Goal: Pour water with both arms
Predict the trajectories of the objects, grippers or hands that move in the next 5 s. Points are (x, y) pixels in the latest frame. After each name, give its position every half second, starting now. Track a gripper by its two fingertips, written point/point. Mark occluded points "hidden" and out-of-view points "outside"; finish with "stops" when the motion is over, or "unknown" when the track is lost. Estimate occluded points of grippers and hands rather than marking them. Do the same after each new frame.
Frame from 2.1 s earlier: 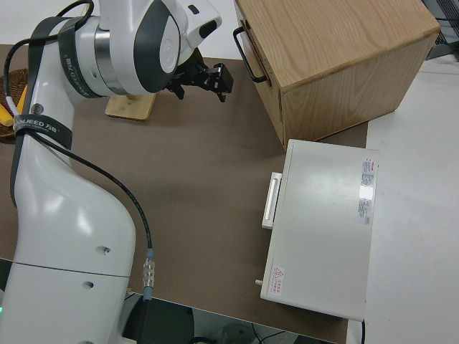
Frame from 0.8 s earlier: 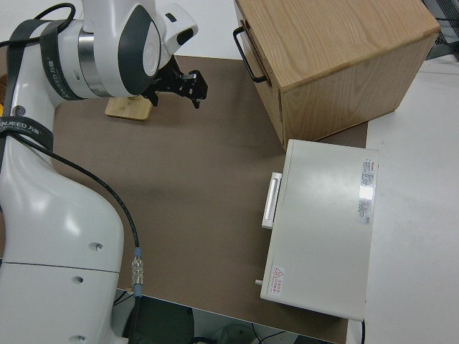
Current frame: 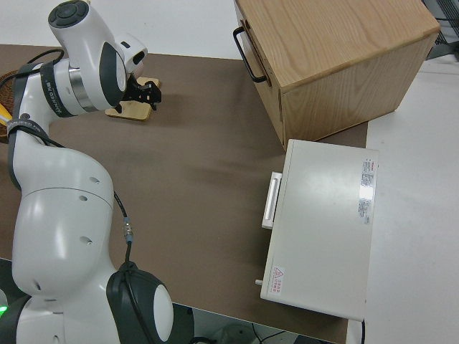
pink mug: (129, 67) (129, 67) (129, 67) (129, 67) (130, 66) (134, 63) (138, 63) (141, 85) (144, 107) (140, 126) (106, 134)
right gripper: (155, 110)/(119, 112) (151, 97)/(120, 97) (147, 85)/(122, 86) (142, 77)/(125, 79) (139, 70)/(129, 72) (143, 67)/(134, 69) (146, 67)/(139, 68) (147, 86)/(141, 86) (148, 105)/(142, 105) (143, 123)/(137, 121) (110, 135)/(105, 134)

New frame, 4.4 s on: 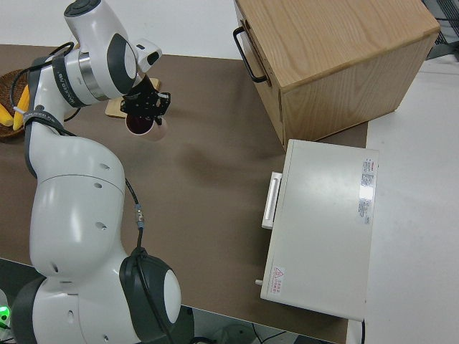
pink mug: (146, 125) (112, 132) (79, 140) (52, 146) stops
right gripper: (149, 120)/(143, 119) (117, 133)/(111, 131) (85, 145)/(79, 144) (59, 155)/(52, 153) (63, 157)/(45, 151) (62, 142)/(36, 135) (89, 129)/(57, 122) (141, 120)/(105, 115) (193, 111)/(154, 108) (205, 108)/(164, 105) (211, 107)/(169, 103)

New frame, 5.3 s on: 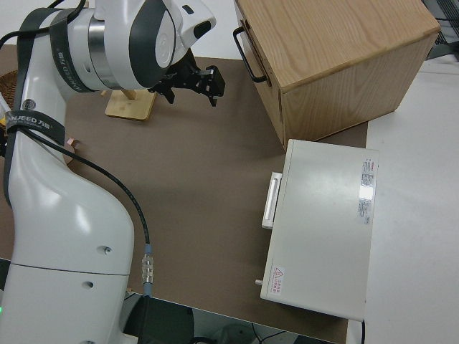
left gripper: (22, 145)/(16, 126) (22, 144)/(16, 125) (22, 143)/(16, 125) (22, 142)/(16, 124) (22, 142)/(16, 123) (22, 142)/(16, 123) (21, 143)/(16, 124) (20, 146)/(15, 127) (19, 149)/(15, 130) (16, 154)/(12, 135) (11, 158)/(9, 139)

